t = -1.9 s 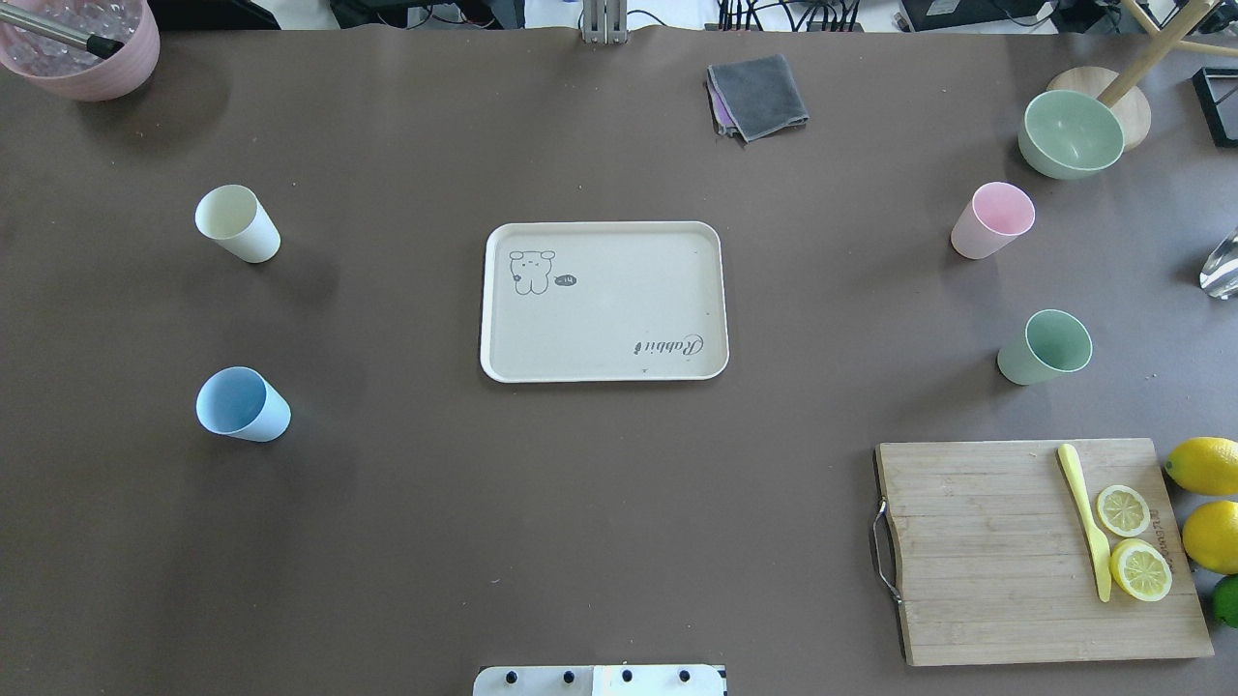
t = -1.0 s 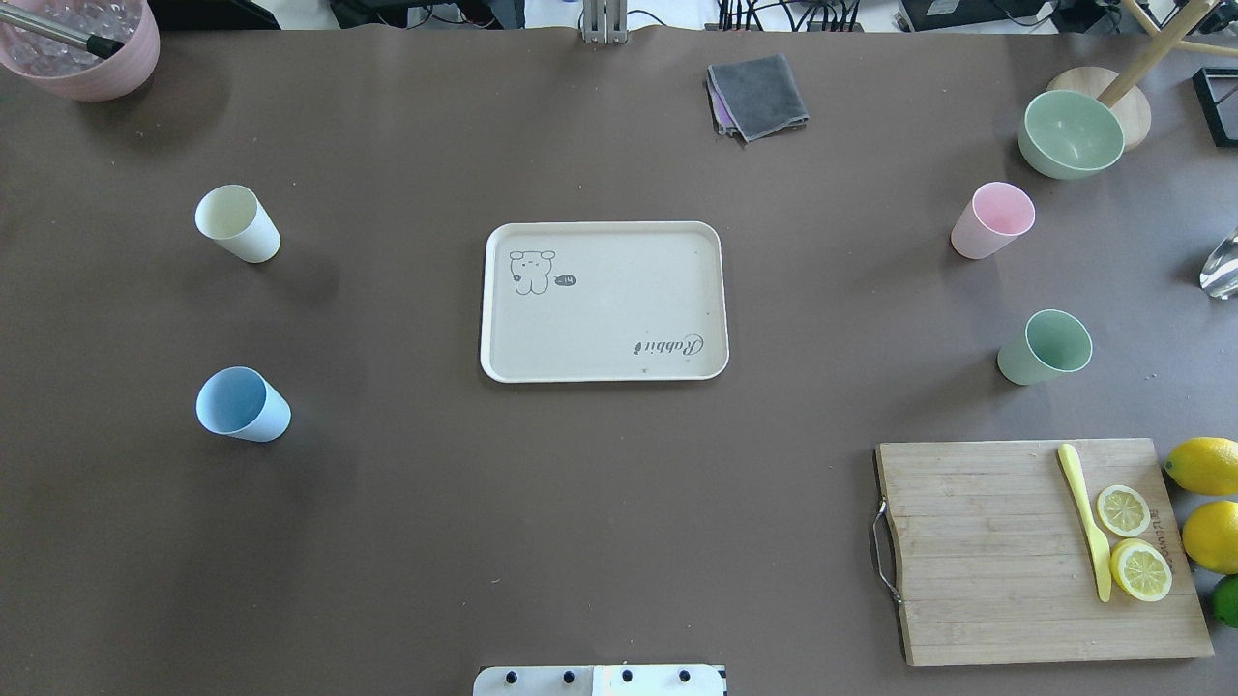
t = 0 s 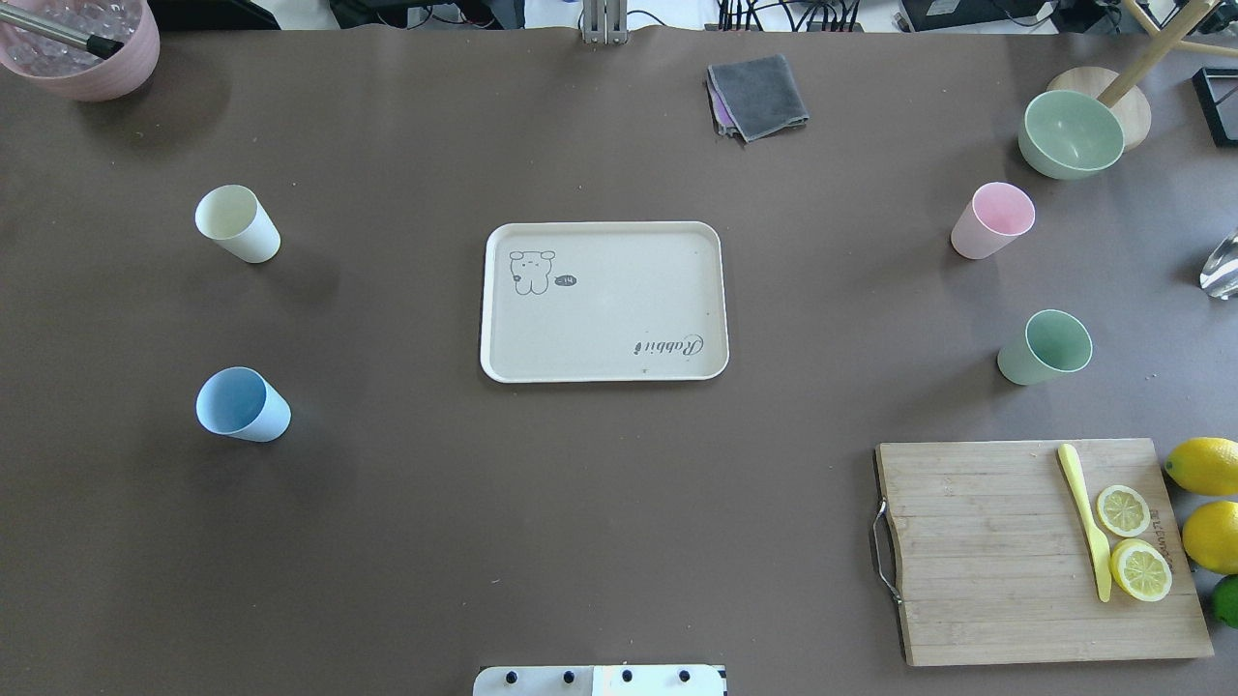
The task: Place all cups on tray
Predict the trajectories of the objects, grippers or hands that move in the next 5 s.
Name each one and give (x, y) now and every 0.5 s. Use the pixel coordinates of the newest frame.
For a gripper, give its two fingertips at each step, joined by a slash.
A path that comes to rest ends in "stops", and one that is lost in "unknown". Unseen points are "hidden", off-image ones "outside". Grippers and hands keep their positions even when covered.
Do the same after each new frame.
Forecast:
cream cup: (238, 222) (238, 222) (238, 222) (238, 222) (238, 222) (238, 222) (255, 211) (326, 219) (418, 236) (510, 253) (514, 257)
robot's left gripper: outside outside outside/(33, 134) (135, 171)/(194, 181) (182, 201)/(239, 211) (209, 222)/(245, 231) (241, 221)/(242, 222) (310, 189)/(312, 190) (453, 222)/(455, 222) (491, 252)/(493, 252) (490, 252)/(507, 254)
robot's right gripper: outside outside (1167, 203)/outside (1069, 213)/(1145, 212) (1064, 215)/(1140, 214) stops

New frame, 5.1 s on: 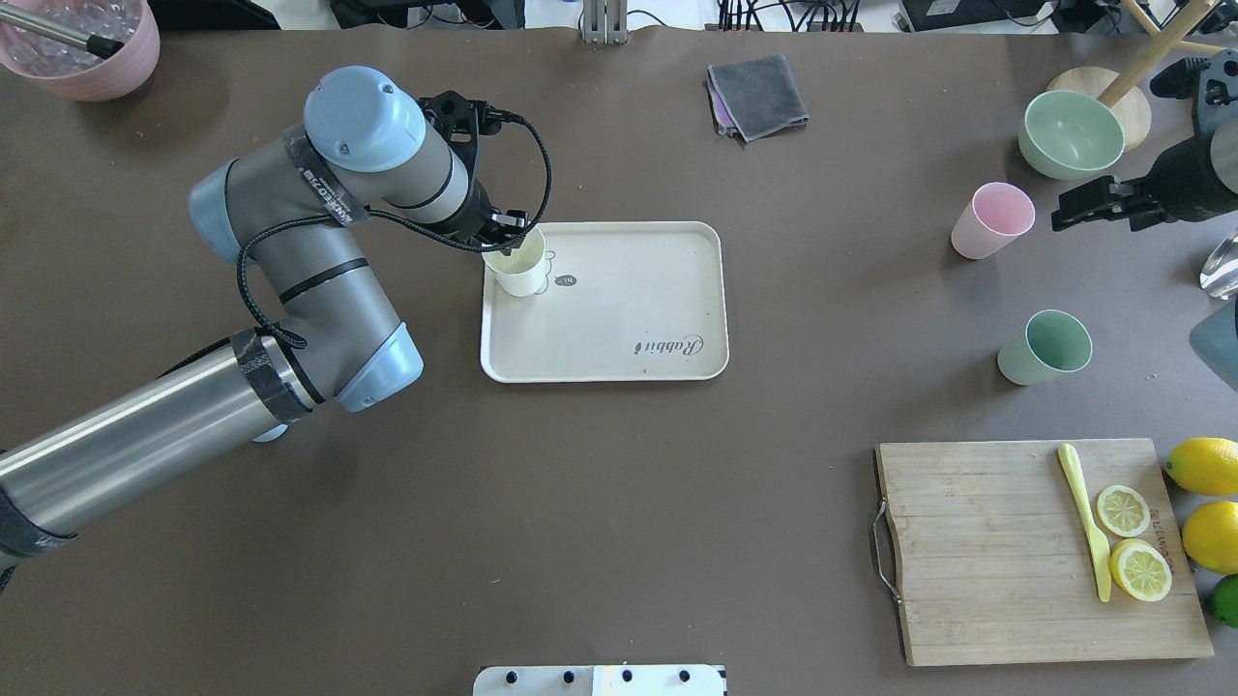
pink cup: (992, 220) (992, 220) (992, 220) (992, 220) (987, 221) (948, 201) (810, 206) (700, 231) (683, 245) stops
robot's left gripper: (486, 247)/(508, 249) (352, 166)/(419, 172) (182, 138)/(249, 162) (165, 140)/(232, 166) (165, 140)/(232, 166) (166, 140)/(233, 165) (168, 139)/(235, 164) (172, 138)/(239, 163) (174, 139)/(241, 164) (175, 185)/(245, 201) (168, 307)/(233, 320)
robot's right gripper: (1057, 223)/(1133, 221) (1037, 212)/(1110, 210) (1015, 204)/(1085, 200) (1013, 214)/(1069, 209) (1022, 221)/(1034, 220) (979, 194)/(983, 194) (826, 210)/(830, 210) (719, 239)/(722, 240) (686, 236)/(720, 244) (723, 183)/(793, 196) (856, 149)/(930, 153)

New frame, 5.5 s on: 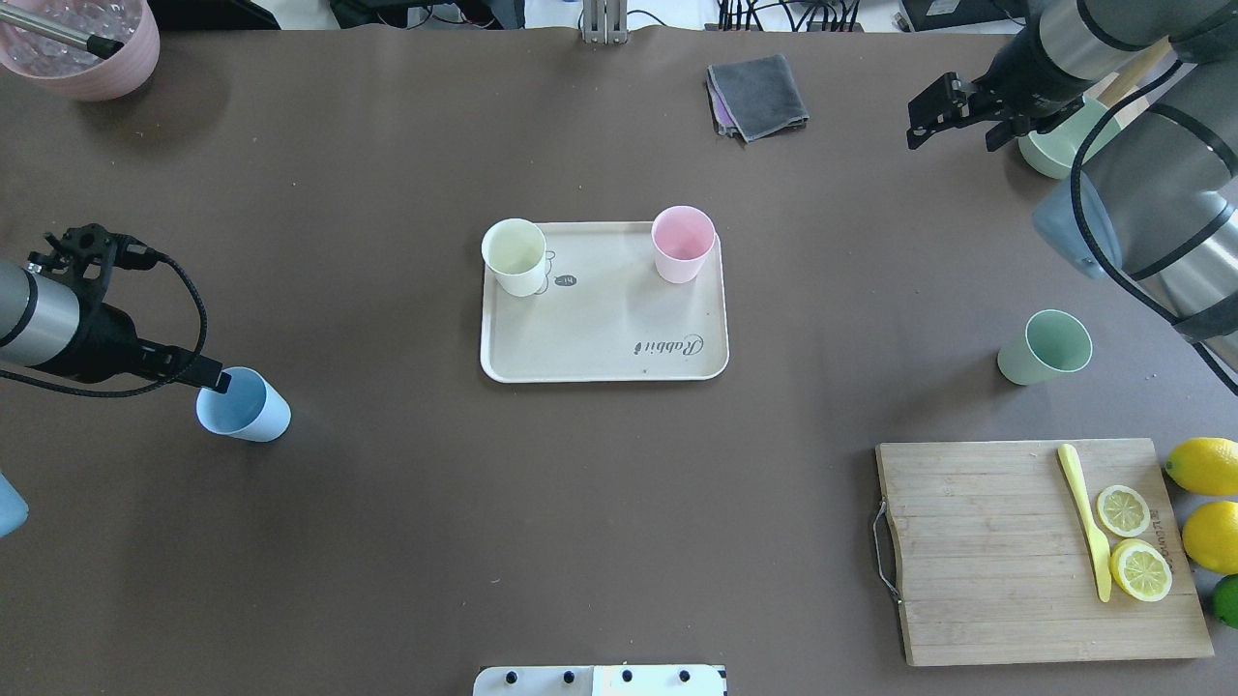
blue cup: (244, 404) (244, 404) (270, 390) (343, 351) (460, 323) (506, 324) (513, 328) stops
robot's left gripper: (178, 372)/(239, 384) (198, 395)/(253, 407) (247, 400)/(251, 401) (330, 356)/(332, 356) (442, 326)/(444, 326) (490, 327)/(492, 327) (487, 326)/(512, 327) (382, 229)/(454, 228) (219, 130)/(294, 139) (195, 122)/(270, 134) (195, 127)/(270, 140)
robot's right gripper: (909, 144)/(984, 145) (923, 152)/(997, 151) (953, 154)/(1027, 150) (1020, 186)/(1094, 179) (1046, 211)/(1120, 202) (1045, 216)/(1119, 207) (1035, 222)/(1109, 213) (1044, 251)/(1119, 244) (1081, 333)/(1153, 326) (1069, 356)/(1133, 349) (1062, 358)/(1107, 353)

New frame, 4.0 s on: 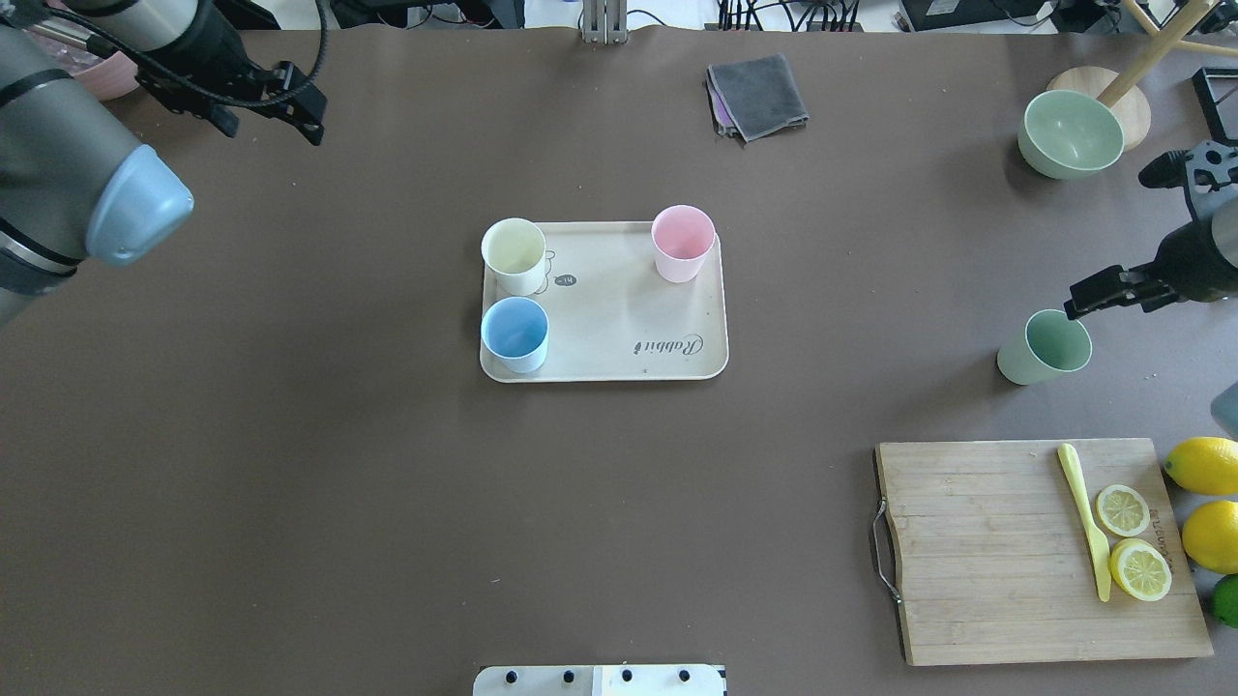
green cup: (1046, 346) (1045, 348) (1044, 350) (1043, 352) (854, 311) (700, 304) (666, 307) stops
robot's left gripper: (225, 132)/(300, 141) (195, 122)/(270, 134) (195, 127)/(270, 139) (196, 132)/(271, 144) (197, 134)/(271, 145) (201, 138)/(275, 150) (204, 143)/(278, 155) (191, 160)/(264, 173) (59, 186)/(133, 202) outside outside
robot's right gripper: (1079, 329)/(1152, 322) (1070, 356)/(1135, 349) (1063, 358)/(1108, 353) (1045, 342)/(1048, 341) (877, 316)/(880, 316) (719, 313)/(722, 314) (683, 309)/(703, 313) (726, 252)/(796, 264) (1013, 249)/(1091, 243) outside outside

